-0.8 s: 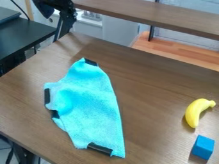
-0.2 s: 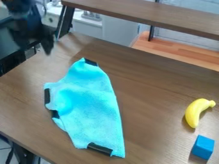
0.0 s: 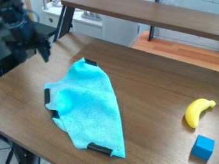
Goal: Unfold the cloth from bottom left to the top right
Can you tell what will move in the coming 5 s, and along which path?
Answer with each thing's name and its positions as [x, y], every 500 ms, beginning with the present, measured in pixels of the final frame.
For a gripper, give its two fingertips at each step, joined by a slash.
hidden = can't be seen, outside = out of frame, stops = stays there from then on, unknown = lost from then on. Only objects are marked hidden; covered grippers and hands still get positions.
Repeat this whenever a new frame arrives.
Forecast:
turquoise cloth: [88, 108] [88, 108] [88, 108] [89, 108] [89, 108] [89, 108] [85, 108] [82, 109] [82, 111] [86, 108] [91, 103]
black robot gripper: [21, 63]/[47, 62] [17, 79]/[42, 77] [18, 90]/[41, 88] [25, 94]/[47, 93] [32, 97]/[53, 99] [41, 97]/[54, 100] [42, 93]/[49, 95] [47, 89]/[50, 89] [76, 85]/[80, 85] [104, 83]/[108, 83] [125, 83]/[128, 83]

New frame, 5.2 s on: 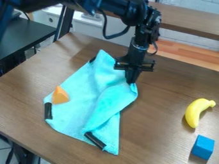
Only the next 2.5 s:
turquoise cloth: [92, 102] [95, 101] [98, 99] [100, 96] stops
black robot gripper: [129, 84]/[133, 83] [138, 84]/[142, 84] [148, 80]/[152, 80] [152, 69]/[156, 69] [152, 71]/[163, 70] [151, 74]/[168, 72]

